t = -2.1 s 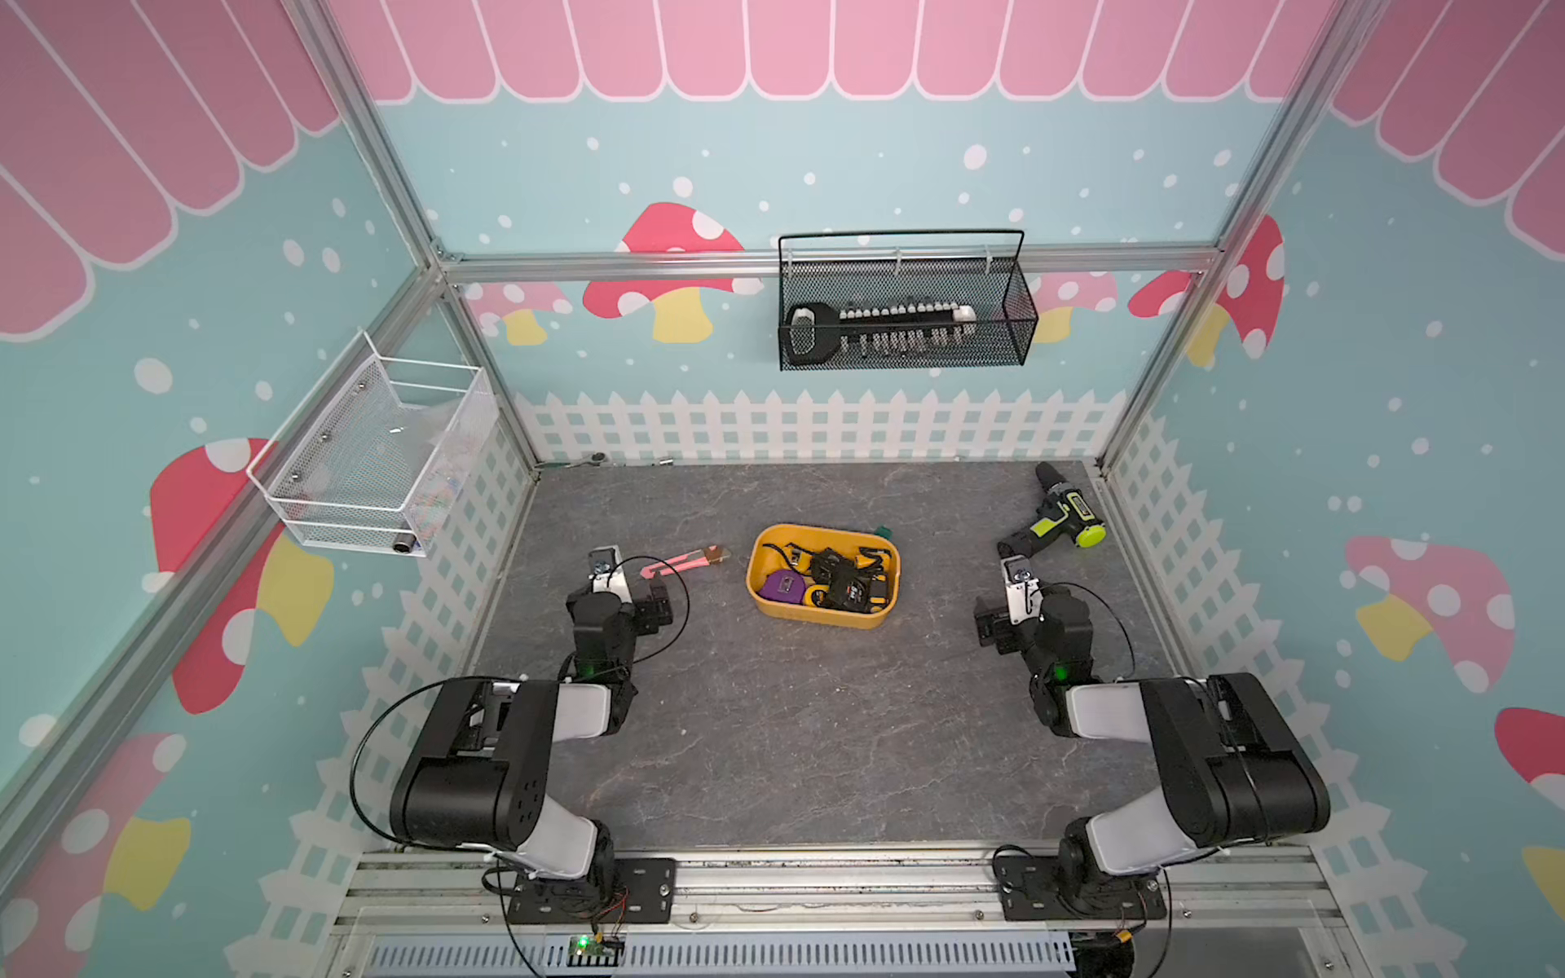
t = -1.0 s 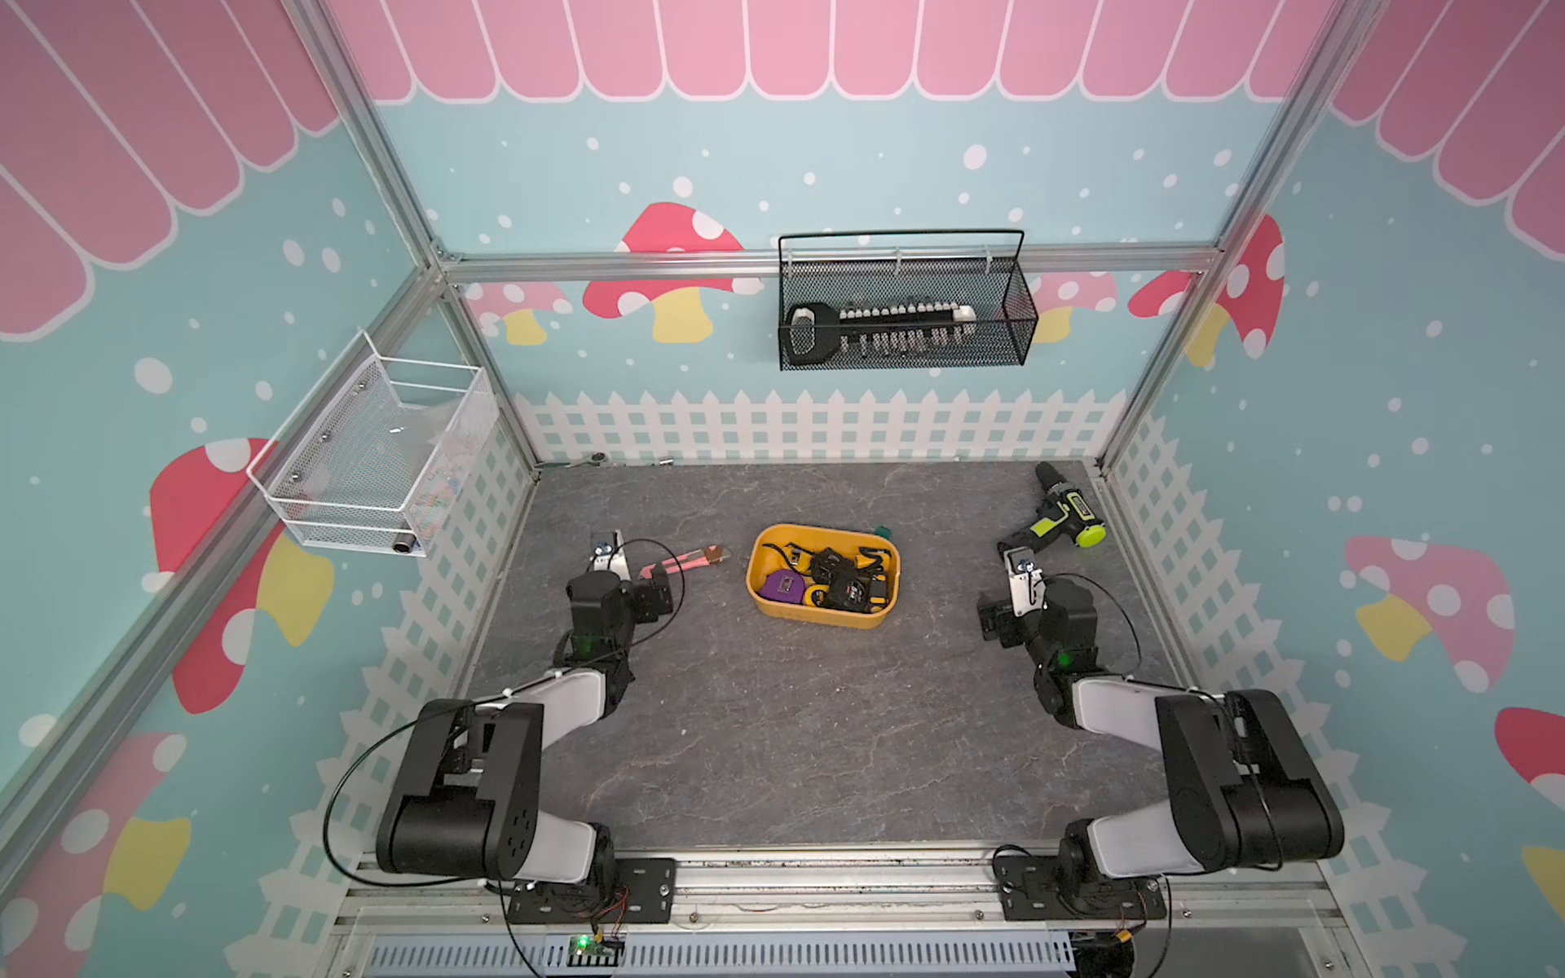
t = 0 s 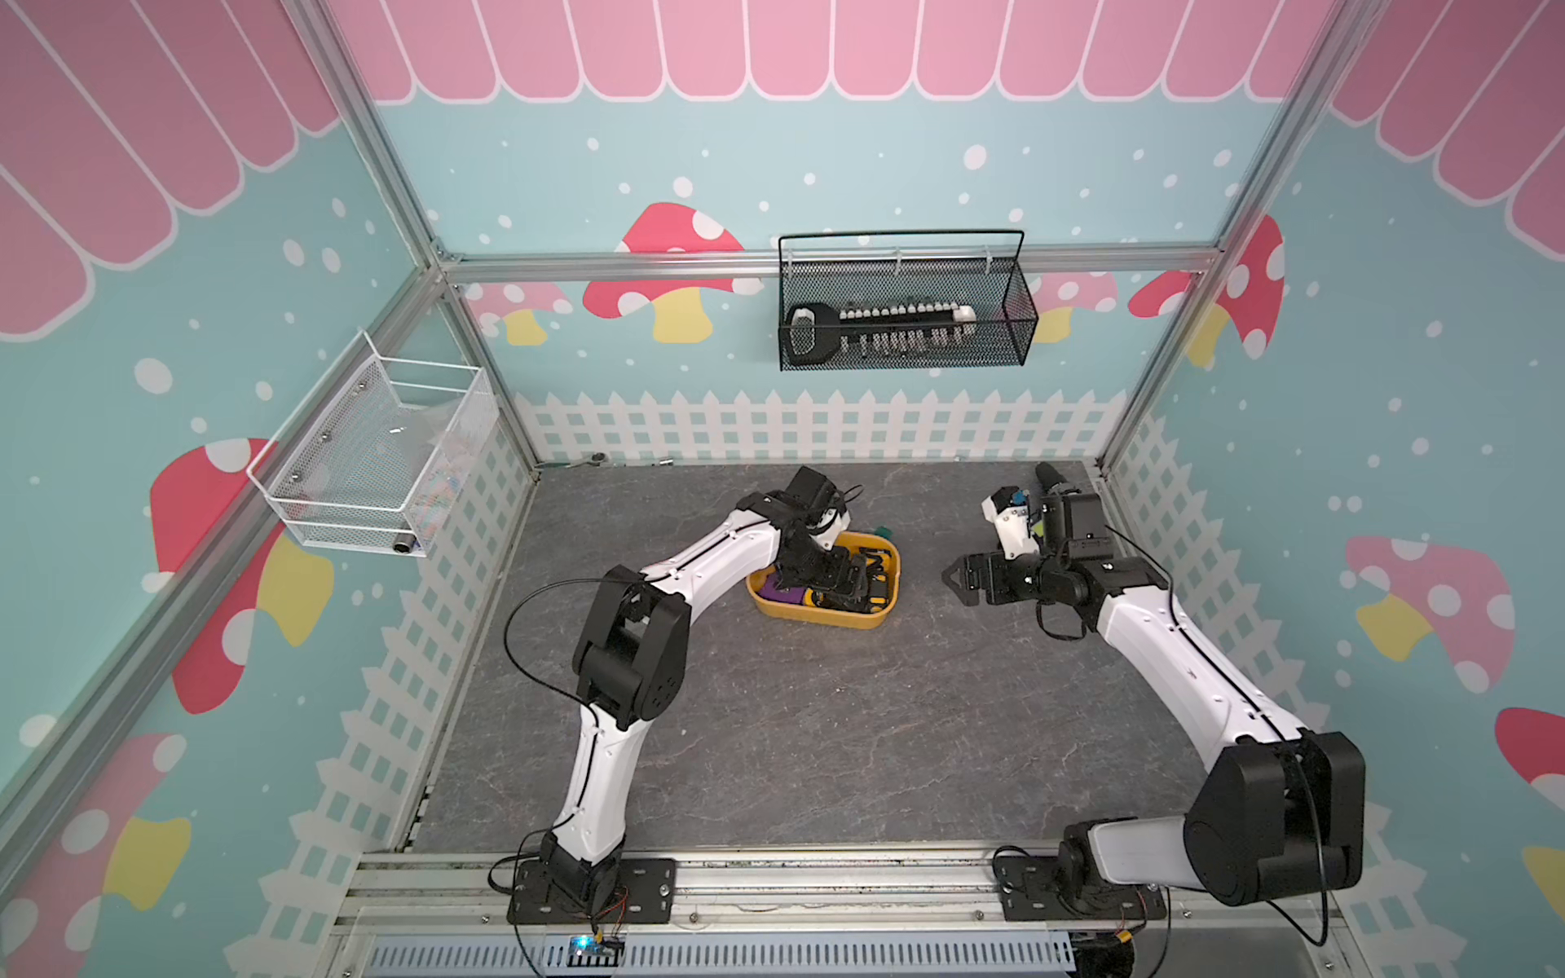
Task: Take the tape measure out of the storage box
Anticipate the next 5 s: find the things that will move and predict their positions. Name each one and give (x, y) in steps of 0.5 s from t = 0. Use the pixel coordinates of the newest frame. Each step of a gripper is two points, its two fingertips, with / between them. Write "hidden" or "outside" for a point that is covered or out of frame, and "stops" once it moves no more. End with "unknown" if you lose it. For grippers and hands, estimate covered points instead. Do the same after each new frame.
robot's left gripper: (817, 585)/(864, 592) (831, 597)/(864, 600) (845, 598)/(862, 599) (846, 584)/(862, 584) (837, 578)/(856, 578) (758, 576)/(797, 574) (719, 560)/(762, 557) stops
robot's right gripper: (944, 576)/(996, 569) (943, 588)/(993, 581) (940, 589)/(988, 583) (926, 596)/(972, 586) (891, 601)/(935, 581) (855, 586)/(893, 563) (838, 594)/(869, 573) (841, 586)/(855, 578) (841, 583)/(852, 577) (840, 569)/(853, 561) (828, 568)/(853, 548)

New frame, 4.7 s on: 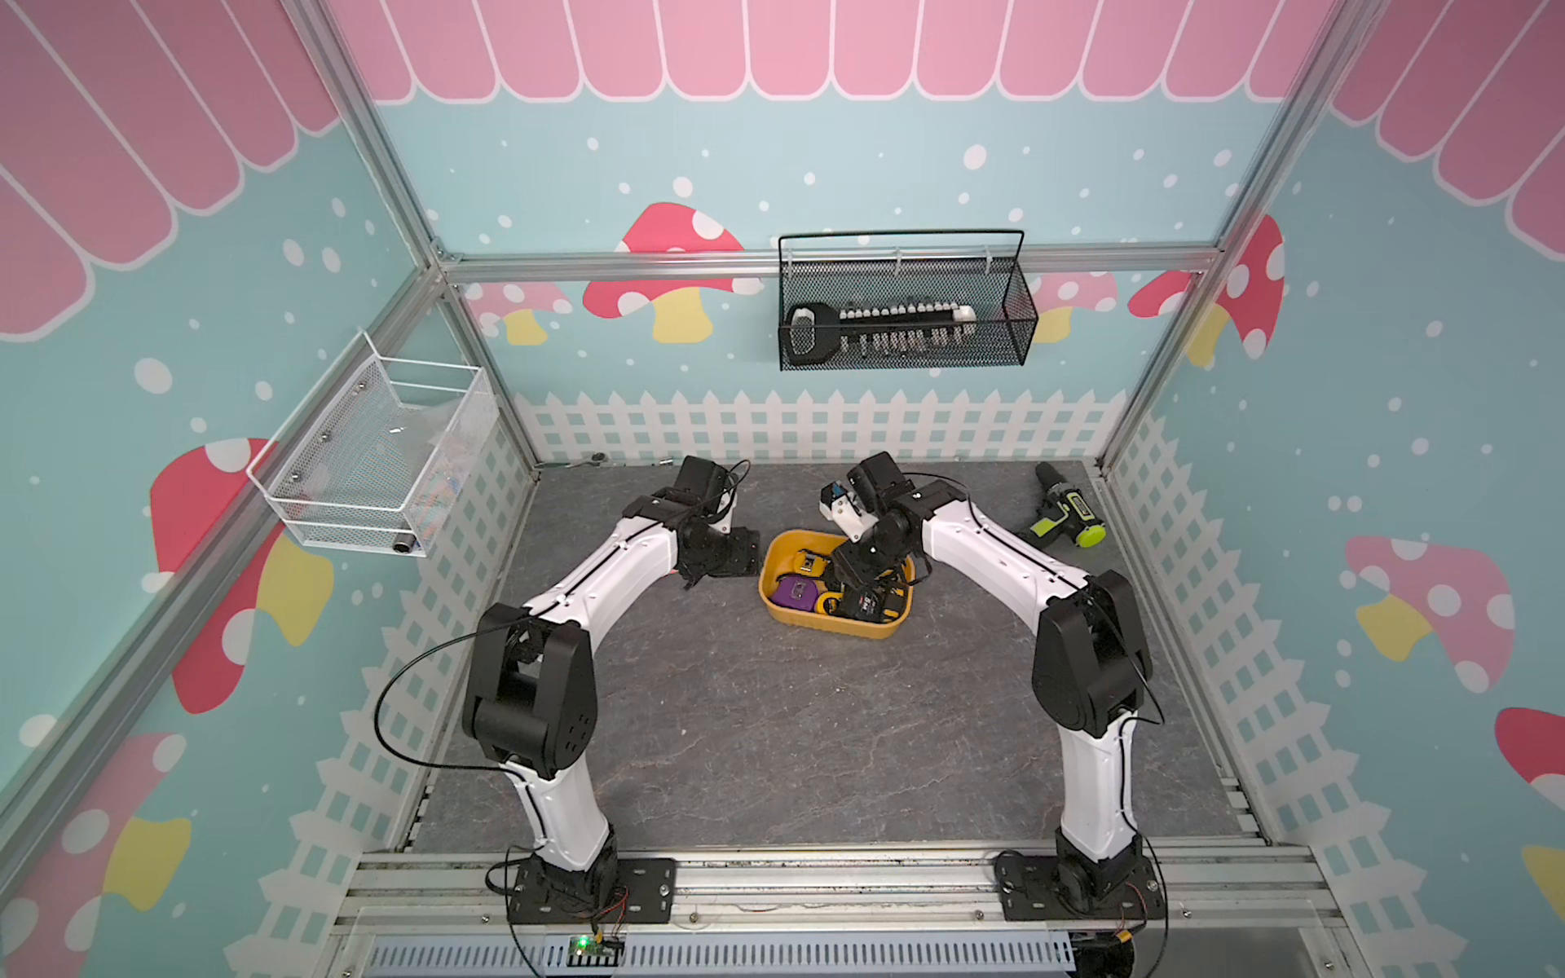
robot's right gripper: (839, 576)/(865, 558) (823, 575)/(846, 557) (827, 564)/(829, 562) (829, 545)/(831, 544) (828, 526)/(830, 525) (861, 576)/(863, 575) (848, 556)/(880, 541) (808, 563)/(835, 549) (802, 566)/(830, 555) (790, 572)/(824, 556) (790, 571)/(824, 557)

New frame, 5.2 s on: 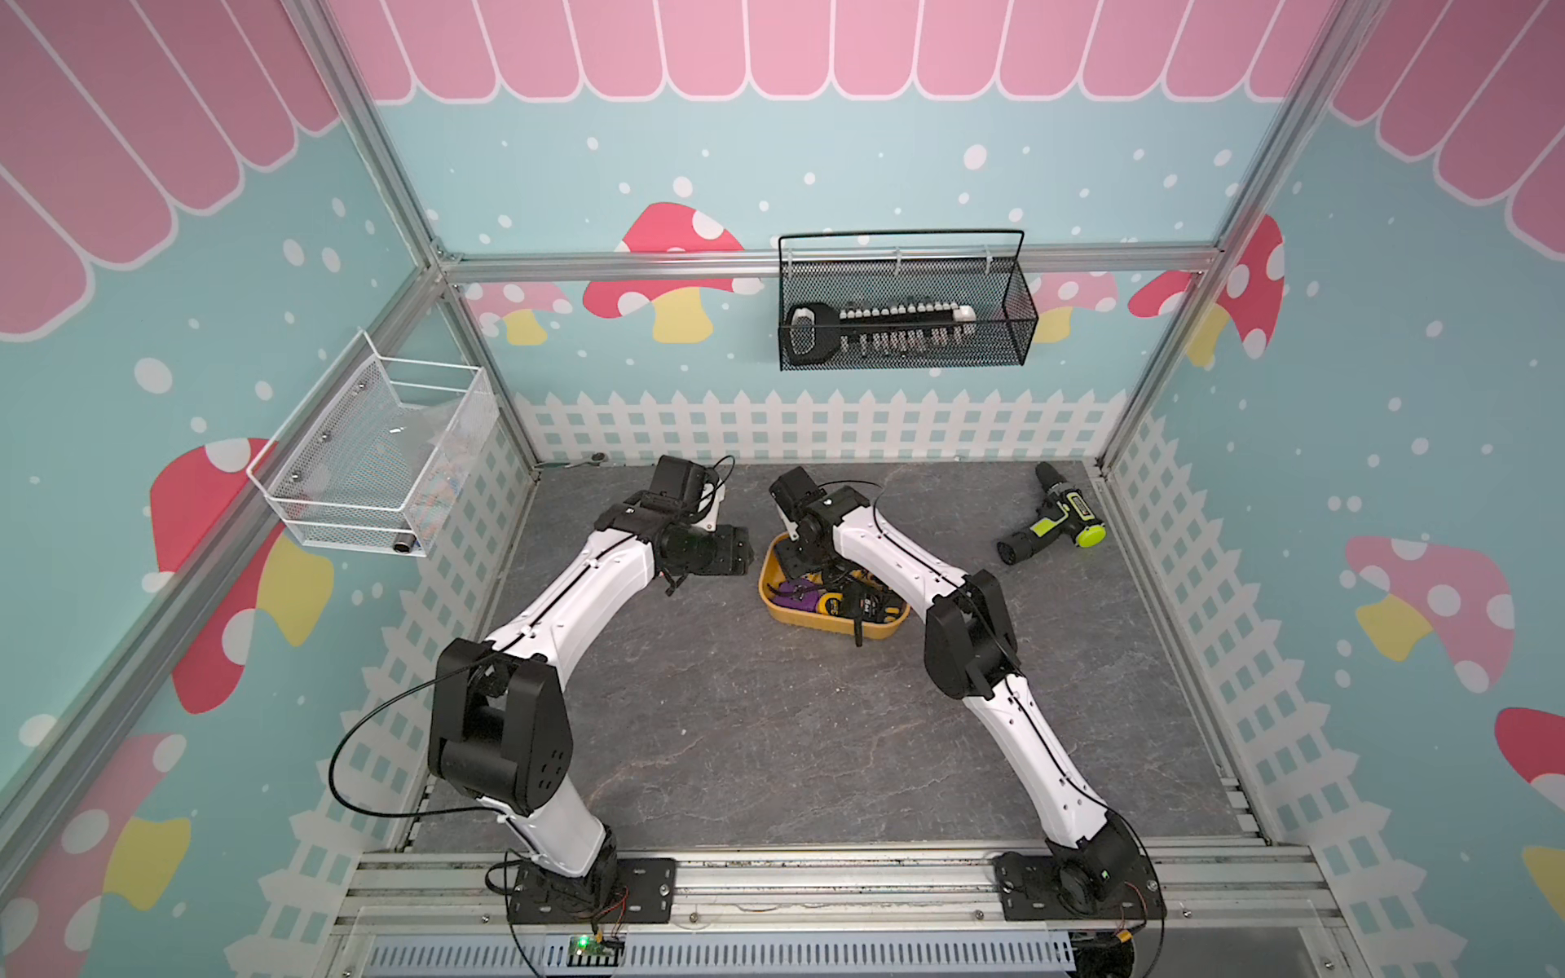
small yellow tape measure: hidden hidden (819, 538) (924, 535) (988, 616) (963, 621) stops
robot's left gripper: (707, 558)/(751, 558) (706, 555)/(750, 554) (719, 553)/(764, 557) (777, 554)/(820, 566) (822, 557)/(863, 572) (828, 569)/(868, 584) (815, 567)/(854, 578) (796, 567)/(836, 575) (813, 567)/(854, 579) (809, 575)/(840, 585) (802, 541)/(835, 546)
robot's right gripper: (790, 571)/(823, 558) (794, 572)/(825, 558) (795, 541)/(828, 526) (905, 525)/(943, 517) (967, 609)/(1004, 607) (946, 618)/(986, 619) (946, 578)/(992, 580) (941, 580)/(988, 582) (941, 582)/(989, 584) (940, 585)/(988, 588) (914, 578)/(956, 576)

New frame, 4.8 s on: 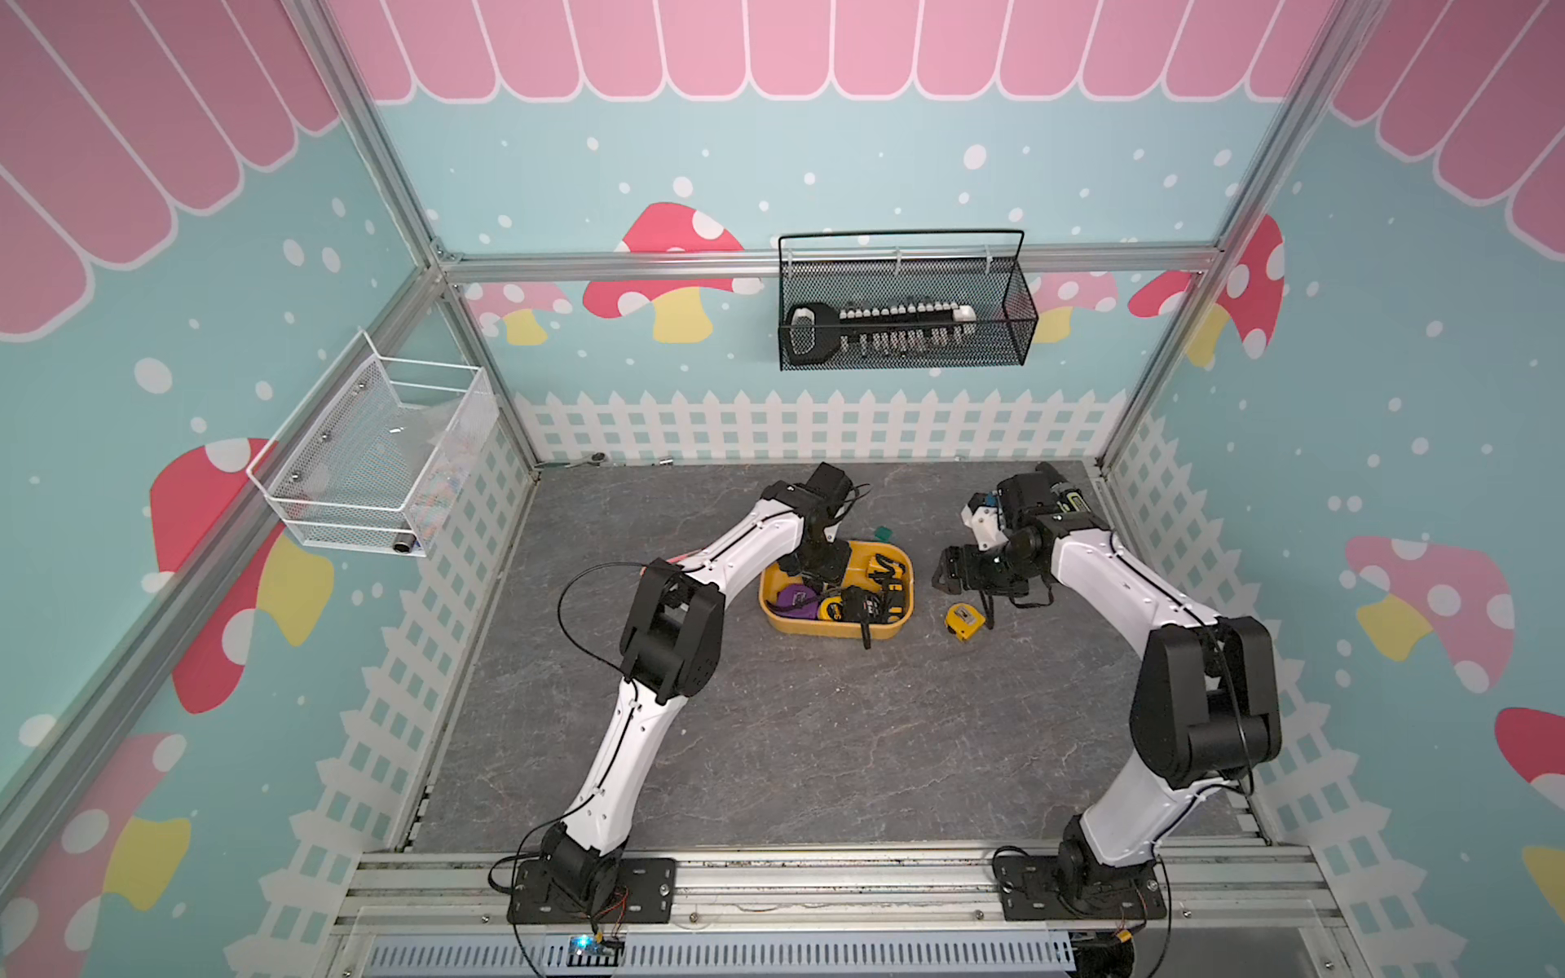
black and yellow tape measure: (824, 570) (817, 526) (829, 540) (842, 542) (890, 543) (942, 567) (970, 580) (968, 579) (974, 585) (976, 587) hidden
robot's left gripper: (806, 570)/(837, 578) (805, 535)/(838, 532) (817, 553)/(846, 541) (818, 546)/(847, 532) (801, 535)/(853, 524) (812, 567)/(866, 583) (822, 578)/(874, 599) (831, 594)/(881, 613) (845, 600)/(881, 611) (852, 596)/(870, 600) (823, 565)/(843, 564)
robot's right gripper: (934, 583)/(979, 585) (875, 583)/(907, 583) (822, 556)/(841, 555) (820, 543)/(830, 544) (884, 548)/(895, 552) (970, 556)/(985, 561) (954, 590)/(969, 596) (946, 578)/(977, 591) (963, 563)/(1001, 573) (953, 565)/(989, 573) (865, 591)/(902, 581)

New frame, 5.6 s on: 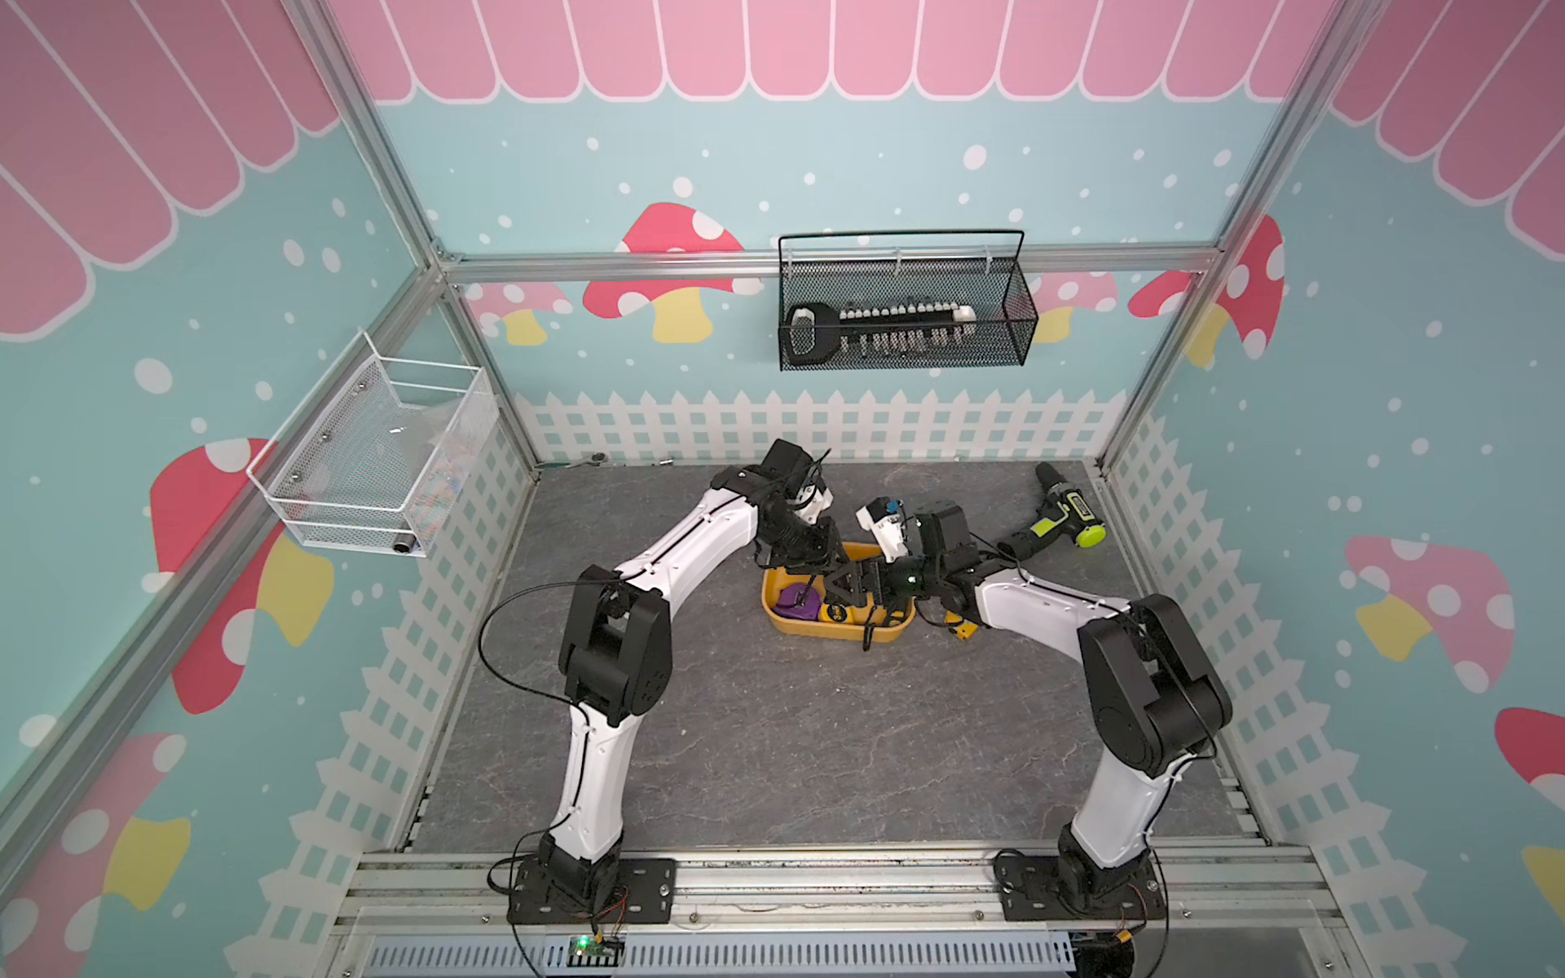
black tape measure: (844, 582) (801, 603) (805, 616) (805, 616) (805, 616) (805, 615) (803, 613) (802, 611) (798, 609) (803, 597) (826, 578)
robot's left gripper: (829, 571)/(848, 568) (811, 567)/(849, 560) (796, 555)/(842, 558) (794, 579)/(839, 594) (785, 604)/(827, 623) (785, 611)/(820, 630) (793, 604)/(818, 615) (794, 610)/(818, 620) (787, 624)/(811, 634) (798, 616)/(819, 620) (827, 592)/(845, 589)
robot's right gripper: (825, 582)/(854, 573) (839, 576)/(850, 573) (839, 581)/(869, 573) (861, 564)/(898, 552) (871, 569)/(908, 559) (871, 572)/(908, 561) (871, 576)/(908, 566) (872, 579)/(909, 570) (874, 581)/(913, 572) (876, 581)/(913, 568) (856, 597)/(886, 568)

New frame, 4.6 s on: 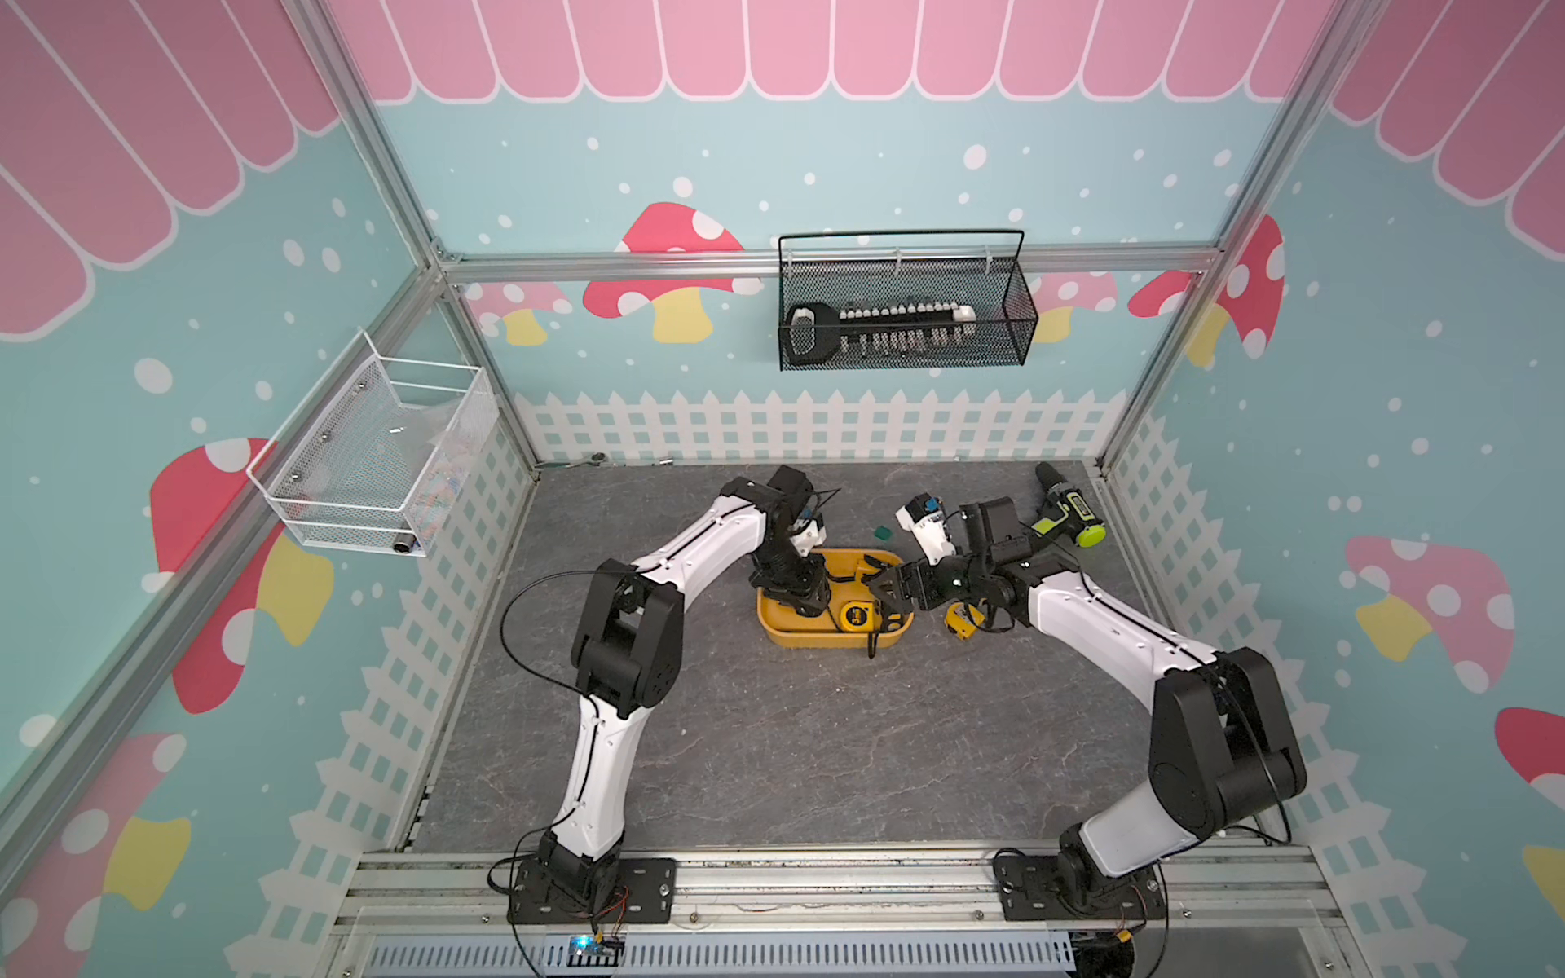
black tape measure: (805, 594) (831, 575) (848, 584) (853, 587) (927, 594) (1032, 609) (1020, 641) stops
purple tape measure: hidden (800, 589) (800, 589) (800, 589) (800, 589) (800, 589) (800, 589) (800, 589) (806, 592) (824, 577) (836, 571)
robot's left gripper: (801, 604)/(821, 606) (832, 592)/(850, 588) (846, 594)/(863, 588) (846, 594)/(866, 586) (804, 561)/(855, 559) (789, 583)/(843, 601) (781, 581)/(833, 600) (782, 584)/(832, 603) (792, 590)/(825, 603) (814, 572)/(850, 579) (828, 568)/(864, 564)
robot's right gripper: (871, 587)/(908, 571) (850, 598)/(878, 565) (832, 600)/(862, 564) (830, 593)/(854, 565) (896, 589)/(928, 579) (1006, 610)/(1048, 618) (999, 647)/(1039, 656) (999, 623)/(1050, 633) (975, 608)/(1026, 612) (897, 594)/(934, 570) (848, 587)/(880, 569)

